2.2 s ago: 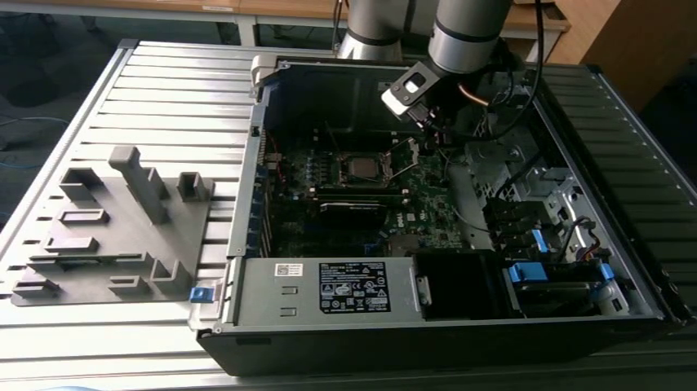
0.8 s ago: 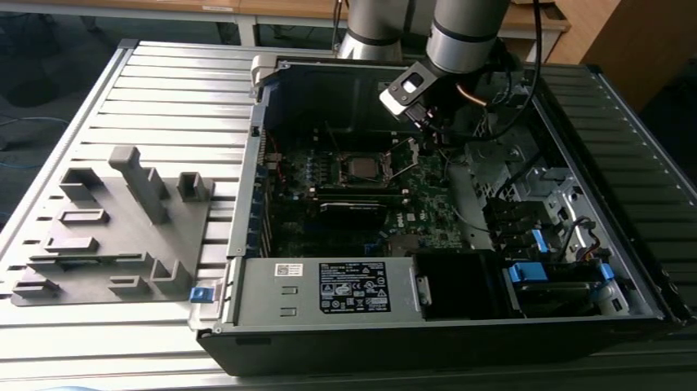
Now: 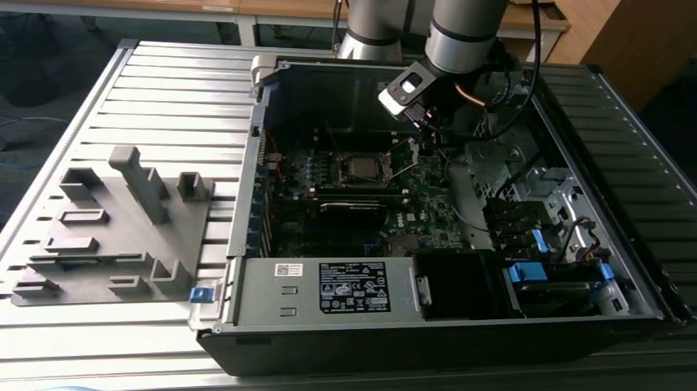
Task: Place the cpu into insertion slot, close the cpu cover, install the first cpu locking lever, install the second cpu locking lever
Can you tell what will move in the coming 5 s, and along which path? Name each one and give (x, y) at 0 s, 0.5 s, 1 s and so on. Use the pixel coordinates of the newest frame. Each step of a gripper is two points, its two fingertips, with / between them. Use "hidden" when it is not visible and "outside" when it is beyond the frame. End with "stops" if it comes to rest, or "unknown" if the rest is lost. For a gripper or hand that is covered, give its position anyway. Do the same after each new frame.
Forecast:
gripper: (423, 151)/(423, 151) (422, 151)/(422, 151) (422, 151)/(422, 151) (422, 151)/(422, 151) (419, 151)/(419, 151) (415, 151)/(415, 151) (413, 151)/(413, 151) (413, 151)/(413, 151) (413, 151)/(413, 151) (410, 151)/(410, 151) (405, 151)/(405, 151)

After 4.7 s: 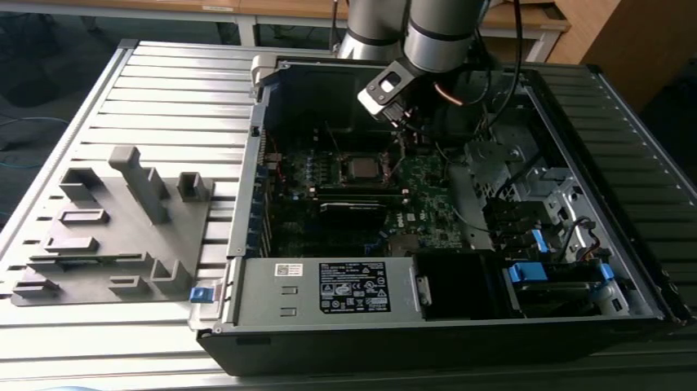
metal CPU socket cover: (393, 153) (389, 152) (387, 152) (381, 156) (371, 163) (364, 168) stops
gripper: (408, 151)/(408, 151) (403, 151)/(403, 151) (401, 151)/(400, 151) (398, 151)/(398, 151) (394, 151)/(394, 151) (391, 151)/(391, 151) (391, 151)/(391, 151) (391, 151)/(391, 151) (390, 152)/(390, 151) (387, 152)/(387, 152) (384, 153)/(384, 152)

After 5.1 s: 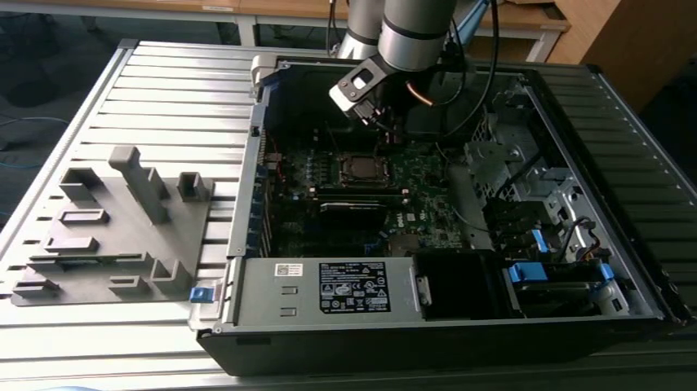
gripper: (384, 153)/(384, 152) (382, 153)/(382, 153) (380, 153)/(380, 153) (379, 153)/(379, 153) (379, 153)/(379, 153) (377, 153)/(377, 153) (375, 153)/(375, 153) (375, 153)/(375, 153) (375, 153)/(375, 153) (374, 153)/(374, 153) (369, 153)/(369, 153)

